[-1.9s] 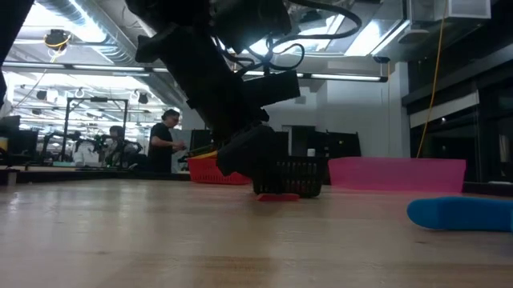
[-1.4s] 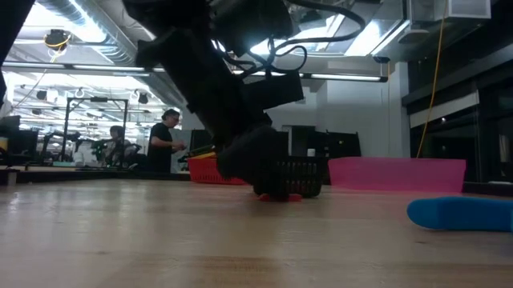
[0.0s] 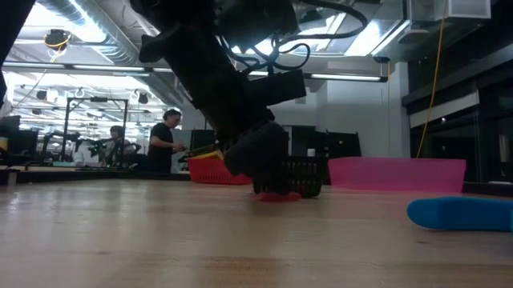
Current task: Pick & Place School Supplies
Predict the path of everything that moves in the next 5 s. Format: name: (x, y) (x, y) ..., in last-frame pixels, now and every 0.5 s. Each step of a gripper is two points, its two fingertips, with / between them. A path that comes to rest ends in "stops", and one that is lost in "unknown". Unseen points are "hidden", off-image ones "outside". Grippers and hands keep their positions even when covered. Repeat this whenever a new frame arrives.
small red tool: (280, 196) (283, 194) (305, 150) (295, 170) (287, 186) stops
robot's left gripper: (281, 187)/(285, 193) (277, 197)/(281, 204) (301, 159)/(302, 159) (290, 157)/(290, 157) (284, 164)/(290, 162) (186, 116)/(198, 109) outside/(43, 39) outside/(2, 96) outside outside outside

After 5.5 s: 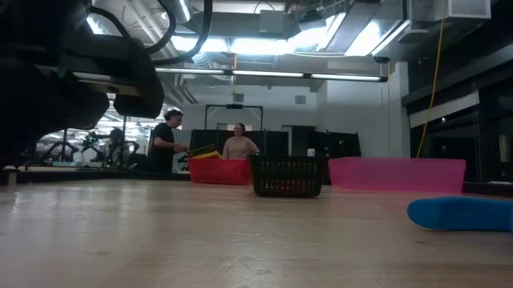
robot's left gripper: outside outside (177, 82)/(180, 79) outside outside outside outside outside outside outside outside

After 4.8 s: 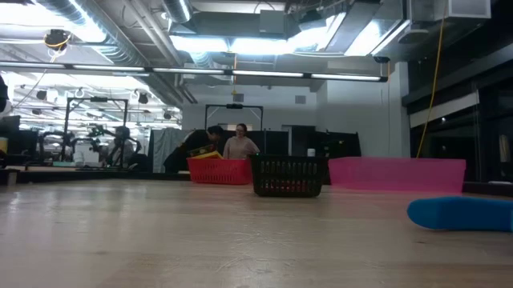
small blue cutter: hidden hidden hidden (341, 20) (395, 98) (397, 157) (393, 185) stops
robot's left gripper: outside outside outside (262, 16)/outside (253, 21)/(256, 13) outside outside (207, 16)/(210, 12) (204, 11)/(207, 7) (201, 2)/outside (201, 2)/outside
robot's right gripper: outside outside outside outside/(328, 5) (370, 90)/(377, 90) (372, 146)/(378, 146) (350, 126)/(370, 131) (406, 67)/(422, 87) outside outside outside/(511, 193)

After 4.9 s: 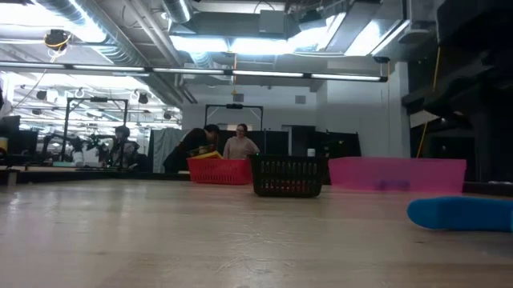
blue-handled pliers: (478, 215) (483, 218) (467, 208) (406, 104) (367, 48) (360, 81) (356, 112) (364, 112) (377, 125) (390, 137) (386, 150)
robot's left gripper: (201, 2)/outside outside outside (193, 6)/(196, 2) (191, 10)/(194, 7) (192, 11)/(195, 7) (193, 9)/(196, 5) outside stops
robot's right gripper: outside/(497, 183) outside outside (485, 163)/(485, 171) (360, 36)/(368, 45) (345, 85)/(349, 91) (346, 108)/(346, 113) (354, 107)/(361, 112) (398, 135)/(402, 137) (409, 136)/(408, 135) (408, 147)/(404, 145)

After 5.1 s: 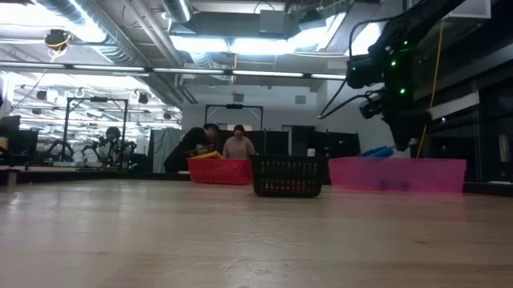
small blue cutter: (393, 185) (392, 185) (388, 185) (386, 185) stops
blue-handled pliers: (385, 152) (370, 166) (362, 172) (363, 176) (364, 179) stops
robot's left gripper: outside outside outside outside outside (187, 6)/(189, 1) outside (147, 38)/(145, 34) (134, 75)/(133, 71) (122, 93)/(122, 86) (129, 98)/(130, 92)
robot's right gripper: (402, 151)/(399, 148) (386, 163)/(385, 160) (373, 169)/(373, 166) (366, 168)/(368, 167) (351, 150)/(365, 151) outside/(338, 15) outside outside outside outside (342, 83)/(334, 109)

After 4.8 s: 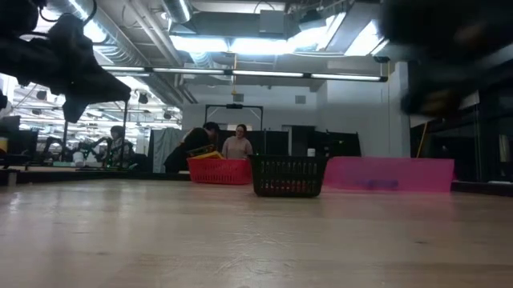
robot's right gripper: (508, 23)/(473, 80) (320, 59)/(314, 74) (370, 54)/(357, 68) (413, 58)/(397, 72) (420, 61)/(408, 71) (439, 54)/(421, 64) (400, 73)/(395, 80) stops

